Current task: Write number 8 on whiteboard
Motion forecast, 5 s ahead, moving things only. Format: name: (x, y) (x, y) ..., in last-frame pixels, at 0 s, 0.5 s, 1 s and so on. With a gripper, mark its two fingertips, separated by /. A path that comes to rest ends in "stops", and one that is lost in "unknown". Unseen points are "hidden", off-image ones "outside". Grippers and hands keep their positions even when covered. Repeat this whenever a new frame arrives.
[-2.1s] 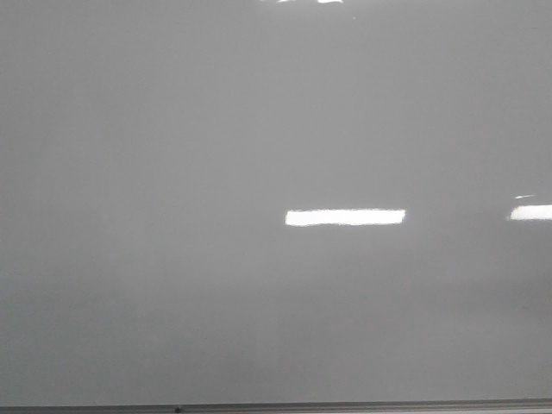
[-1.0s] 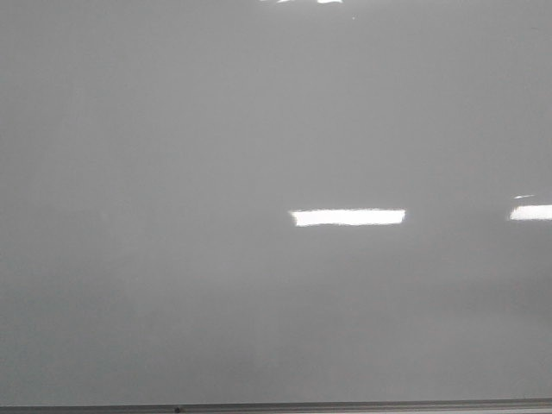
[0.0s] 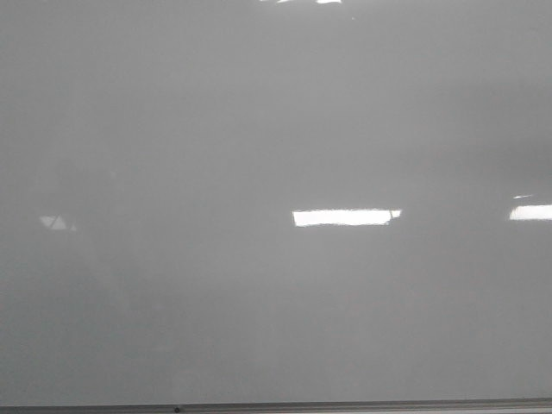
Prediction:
whiteboard marker with red attachment: hidden hidden hidden hidden hidden hidden (24, 80) (109, 64) (141, 77) (143, 76) (238, 82)
left gripper: outside outside outside outside outside outside (17, 146)/(10, 131) (78, 174)/(72, 143) (101, 214)/(100, 176) (106, 206)/(104, 170) (131, 106)/(135, 74)
right gripper: outside outside outside outside outside outside outside outside outside (237, 30)/(194, 9) (302, 48)/(265, 23)

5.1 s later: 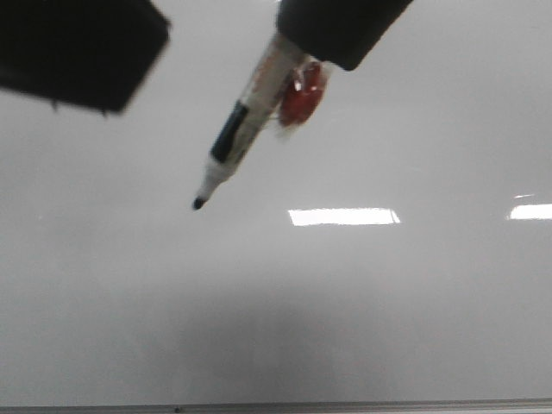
whiteboard marker with red attachment: (270, 85) (249, 87) (228, 89) (248, 108) (272, 165) (242, 177) (245, 109) (262, 47) (143, 5) (194, 17) hidden
right gripper: (323, 53)/(289, 28) (291, 63)/(266, 41) (259, 72)/(243, 55) (273, 96)/(262, 81) (295, 153)/(284, 138) (264, 165)/(253, 150) (268, 96)/(258, 80) (315, 39)/(304, 23) outside outside outside

